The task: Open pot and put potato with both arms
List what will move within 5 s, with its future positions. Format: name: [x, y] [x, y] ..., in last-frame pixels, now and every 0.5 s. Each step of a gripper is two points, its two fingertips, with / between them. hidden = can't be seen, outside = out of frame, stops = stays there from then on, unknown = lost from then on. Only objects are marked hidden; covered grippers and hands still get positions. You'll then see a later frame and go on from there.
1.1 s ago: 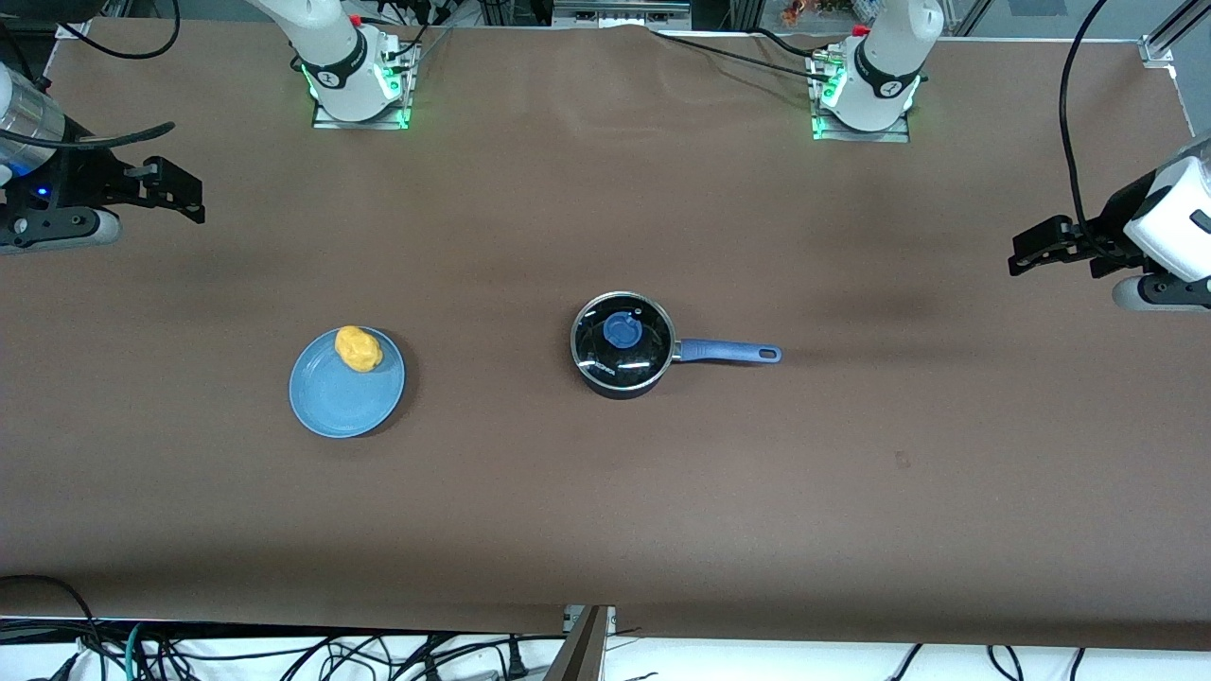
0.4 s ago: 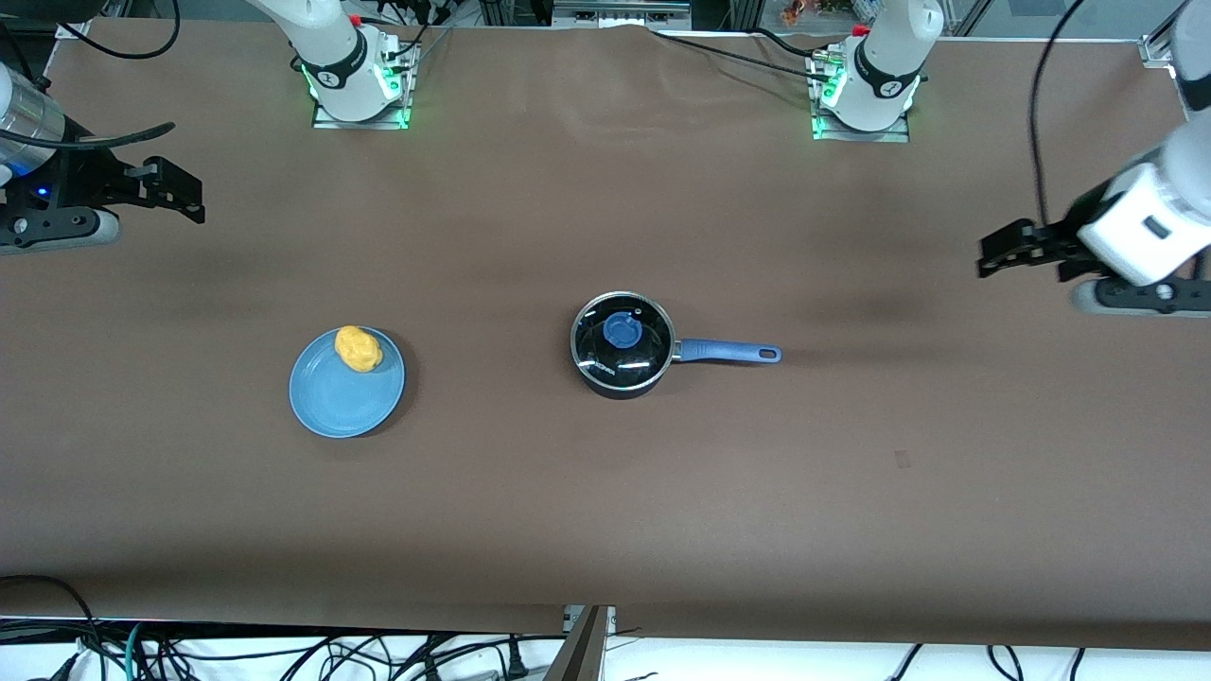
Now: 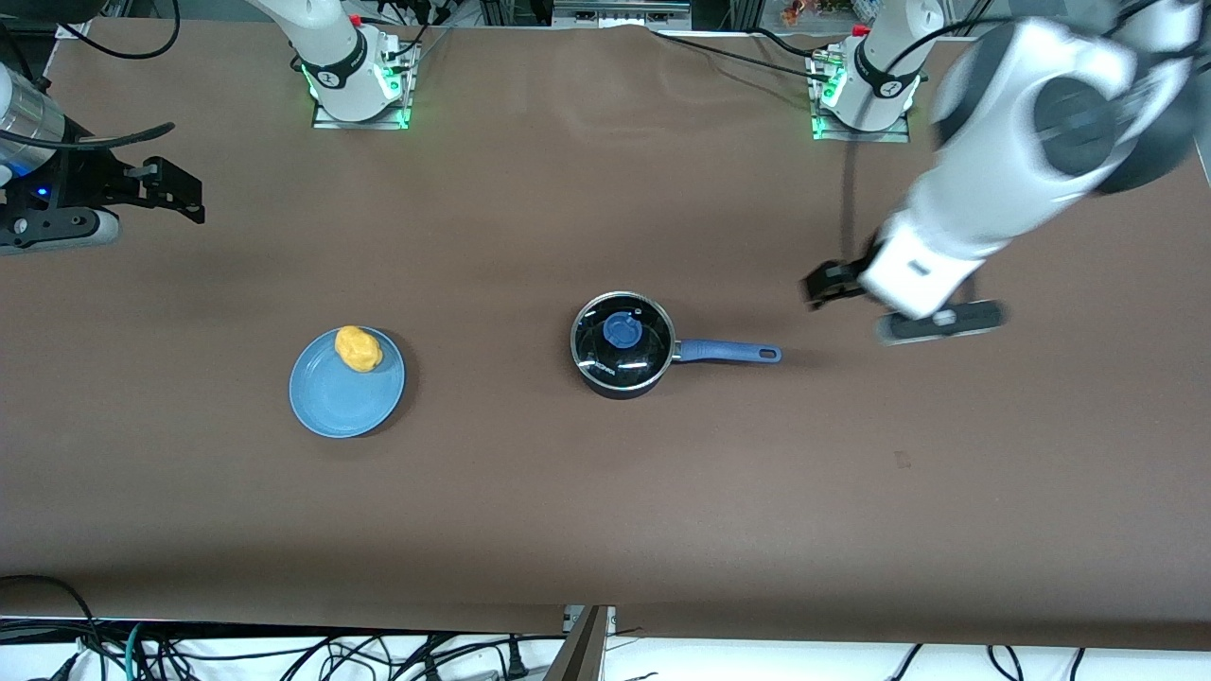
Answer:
glass lid with blue knob: [623, 340] [623, 340] [623, 340] [623, 340] [624, 341] [639, 348] [711, 378] [876, 400] [989, 399] [996, 385] [990, 381]
yellow potato: [358, 348] [358, 348] [358, 348] [358, 348] [358, 348] [358, 348] [358, 348] [358, 348] [358, 348] [359, 349] [391, 348]
robot's left gripper: [811, 304]/[877, 296] [674, 336]/[731, 330] [610, 327]/[664, 321] [595, 328]/[648, 324] [601, 330]/[639, 327] [605, 335]/[639, 331] [679, 368]/[717, 363] [868, 391]/[906, 395] [980, 385]/[1015, 395] [989, 369]/[1019, 378] [981, 371]/[1022, 383]
robot's right gripper: [120, 225]/[198, 216] [120, 225]/[198, 217] [120, 225]/[198, 217] [120, 225]/[198, 217] [135, 236]/[210, 228] [177, 269]/[246, 259] [226, 289]/[286, 272] [306, 323]/[354, 299] [326, 353]/[368, 323] [337, 354]/[365, 334] [337, 360]/[363, 341]

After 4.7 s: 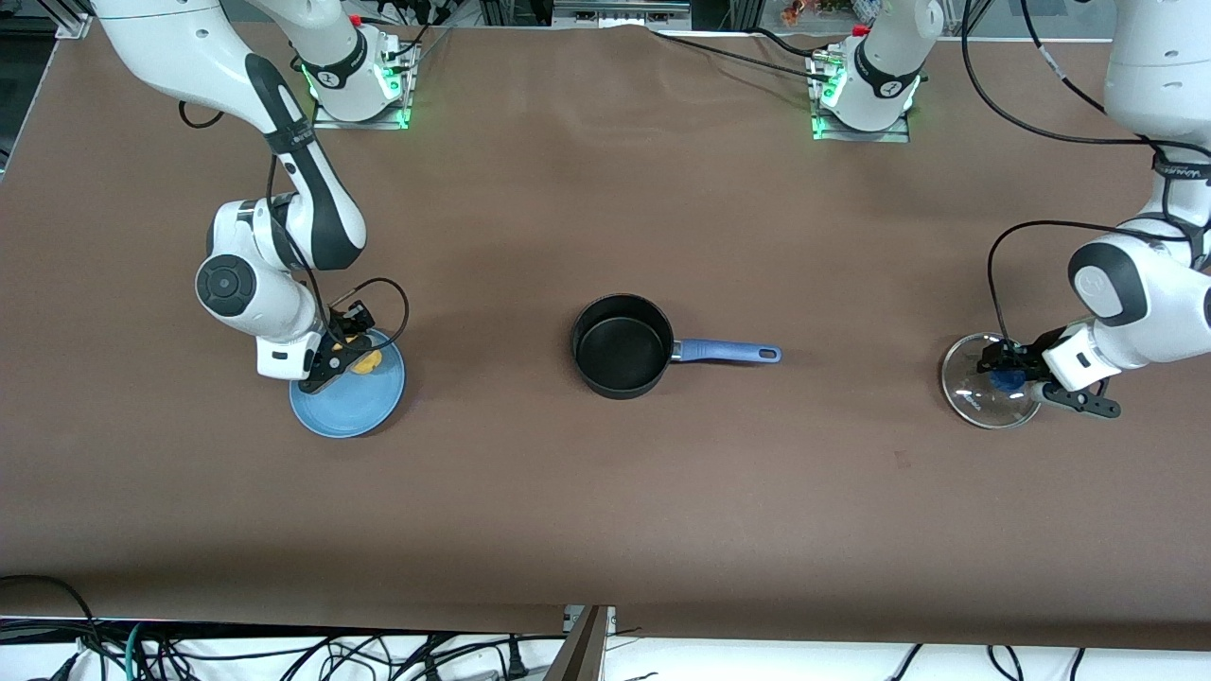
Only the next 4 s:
yellow potato: [360, 350] [405, 347] [450, 343] [553, 339] [609, 340] [620, 342] [615, 344] [622, 350] [623, 337]
robot's left gripper: [982, 369]/[1011, 377] [987, 373]/[1032, 386] [1027, 367]/[1085, 374] [1048, 308]/[1116, 309] [1045, 263]/[1115, 261] [1030, 272]/[1101, 273] stops
robot's right gripper: [337, 355]/[363, 336] [341, 360]/[368, 340] [404, 347]/[436, 333] [536, 321]/[569, 318] [583, 317]/[627, 319] [509, 347]/[564, 357] [328, 307]/[391, 315] [197, 198]/[265, 203] [138, 189]/[212, 186]

